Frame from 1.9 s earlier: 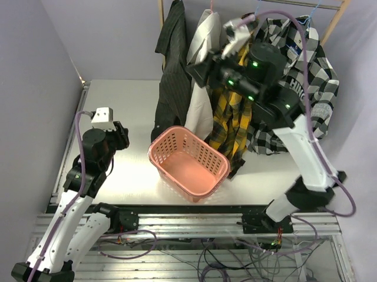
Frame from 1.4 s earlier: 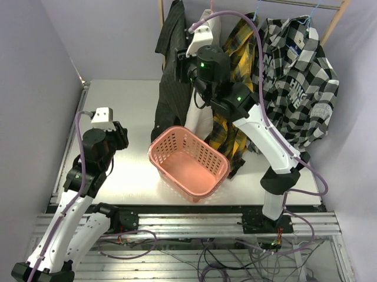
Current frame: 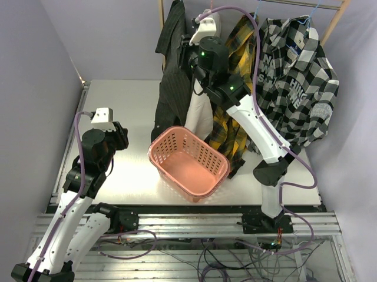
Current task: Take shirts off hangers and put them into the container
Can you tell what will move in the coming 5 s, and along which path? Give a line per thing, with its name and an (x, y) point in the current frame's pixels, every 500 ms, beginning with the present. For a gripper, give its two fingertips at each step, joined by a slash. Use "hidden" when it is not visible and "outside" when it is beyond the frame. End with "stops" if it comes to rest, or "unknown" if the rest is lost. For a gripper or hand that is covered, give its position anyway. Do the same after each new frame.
dark pinstriped shirt: (173, 76) (173, 74) (173, 72) (174, 72) (177, 76) (179, 75) (181, 72) (183, 71) (179, 70) (158, 87) (143, 114)
light blue wire hanger: hidden hidden hidden hidden hidden hidden hidden hidden (163, 36) (128, 63) (115, 102)
robot's left gripper: (118, 129)/(126, 129) (118, 129)/(126, 129) (118, 129)/(126, 129) (118, 129)/(126, 129) (118, 129)/(126, 129) (118, 129)/(126, 129) (118, 129)/(126, 129) (117, 129)/(126, 129) (114, 128)/(125, 128) (69, 113)/(87, 112) (49, 122)/(72, 121)
robot's right gripper: (177, 49)/(184, 49) (179, 49)/(184, 49) (183, 50)/(184, 50) (184, 47)/(185, 47) (194, 37)/(194, 37) (193, 32)/(194, 31) (197, 25)/(198, 25) (215, 20)/(216, 20) (194, 38)/(195, 37) (172, 60)/(173, 59) (183, 91)/(183, 90)

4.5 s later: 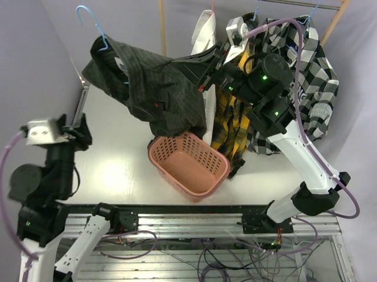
dark pinstriped shirt: (156, 88) (141, 116) (133, 135) (132, 136) (133, 139) (134, 140) (132, 132) (126, 122) (120, 111) (115, 108) (114, 112)
light blue wire hanger: (125, 65) (114, 105) (117, 110) (116, 112) (116, 117) (117, 118) (106, 110) (92, 98) (91, 77) (95, 57) (99, 57)
robot's left gripper: (65, 113)/(83, 112) (50, 122)/(73, 121) (49, 122)/(73, 122) (50, 123)/(74, 124) (57, 118)/(89, 125) (89, 115)/(90, 116) (77, 117)/(77, 117) (66, 117)/(66, 117) (60, 101)/(60, 101) (78, 86)/(78, 86) (82, 86)/(82, 86)
robot's right gripper: (172, 61)/(172, 60) (185, 92)/(185, 91) (196, 101)/(196, 100) (197, 105)/(196, 104) (194, 107)/(194, 106) (191, 108)/(191, 107) (167, 80)/(170, 71) (178, 74)/(192, 64) (148, 108)/(157, 95) (139, 107)/(152, 96) (127, 96)/(142, 87)

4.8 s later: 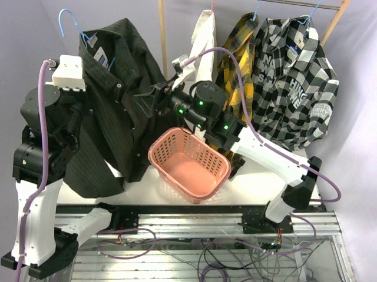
dark pinstriped shirt: (113, 112) (115, 112) (116, 112) (125, 117) (134, 122) (135, 124) (135, 126) (134, 130) (133, 132) (128, 139) (127, 147)
light blue wire hanger: (97, 54) (101, 60) (104, 66) (117, 82) (130, 99) (131, 103) (132, 106) (138, 108) (135, 105) (130, 98) (143, 102)
robot's left gripper: (80, 86)/(80, 86) (84, 89)/(84, 89) (88, 94)/(88, 94) (95, 112)/(95, 112) (103, 127)/(103, 127) (106, 132)/(106, 132) (112, 136)/(112, 136) (116, 137)/(116, 137) (115, 136)/(115, 136) (101, 123)/(101, 123) (123, 128)/(123, 128)
robot's right gripper: (134, 96)/(149, 87) (123, 98)/(138, 90) (125, 94)/(136, 88) (157, 83)/(157, 82) (197, 37)/(197, 37) (179, 37)/(179, 37) (171, 44)/(171, 43) (167, 51)/(167, 51) (172, 51)/(173, 50) (190, 58)/(201, 51) (195, 90)/(199, 75)

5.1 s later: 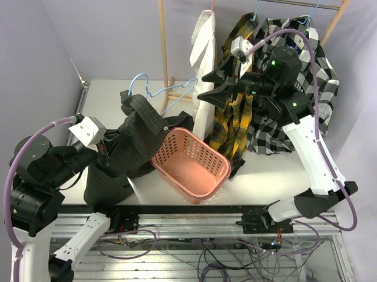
dark pinstriped shirt: (128, 148) (131, 150) (129, 150) (127, 150) (124, 148) (120, 137) (120, 145) stops
light blue wire hanger: (151, 107) (161, 115) (160, 114) (156, 110) (150, 104) (161, 72) (168, 72) (183, 42) (201, 24) (204, 21) (193, 21)
robot's left gripper: (126, 131)/(126, 131) (135, 135)/(135, 135) (135, 136)/(135, 136) (121, 123)/(127, 128) (97, 116)/(109, 121) (86, 114)/(111, 119) (85, 116)/(105, 119) (93, 124)/(108, 124) (100, 126)/(114, 126) (103, 130)/(116, 130) (106, 131)/(118, 131)
robot's right gripper: (198, 95)/(201, 79) (198, 97)/(200, 79) (200, 102)/(200, 95) (202, 102)/(202, 101) (200, 98)/(200, 97) (204, 81)/(204, 81) (205, 78)/(205, 77) (208, 44)/(209, 44) (236, 31)/(237, 31) (227, 32)/(228, 31) (218, 30)/(219, 30)

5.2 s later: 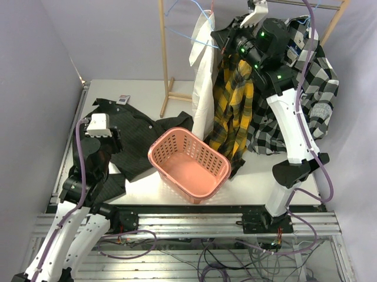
dark pinstriped shirt: (120, 146) (120, 146) (120, 146) (120, 146) (120, 146) (120, 146) (120, 146) (122, 145) (124, 138) (130, 88) (138, 57)
light blue wire hanger: (188, 21) (186, 26) (184, 32) stops
robot's left gripper: (106, 131)/(119, 130) (108, 131)/(121, 130) (109, 130)/(123, 130) (109, 132)/(127, 131) (112, 126)/(132, 124) (113, 124)/(131, 120) (121, 135)/(138, 131) (129, 137)/(136, 135) (132, 124)/(132, 124) (121, 55)/(121, 55) outside
robot's right gripper: (213, 33)/(213, 33) (207, 40)/(208, 40) (198, 57)/(205, 55) (213, 89)/(219, 83) (224, 112)/(230, 108) (230, 121)/(236, 116) (229, 125)/(235, 121) (232, 127)/(239, 122) stops

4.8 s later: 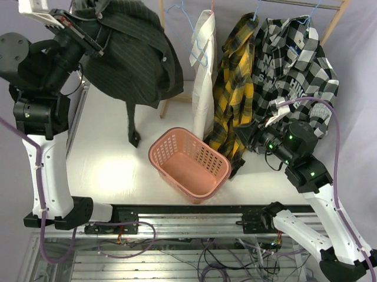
dark pinstriped shirt: (134, 56) (146, 59) (147, 56) (136, 64) (148, 84) (173, 79) (209, 96) (200, 116) (183, 148) (179, 156) (178, 158)
robot's left gripper: (115, 18)/(115, 18) outside outside outside outside outside (226, 38)/(226, 38) (212, 69)/(212, 69) (194, 119)/(194, 119) (182, 139)/(190, 145) (166, 127)/(180, 134)
robot's right gripper: (234, 127)/(240, 125) (235, 127)/(241, 124) (235, 127)/(241, 124) (234, 127)/(241, 124) (232, 130)/(238, 128) (231, 130)/(237, 128) (237, 131)/(244, 130) (249, 131)/(256, 130) (256, 131)/(263, 129) (243, 133)/(249, 131) (235, 136)/(240, 134)

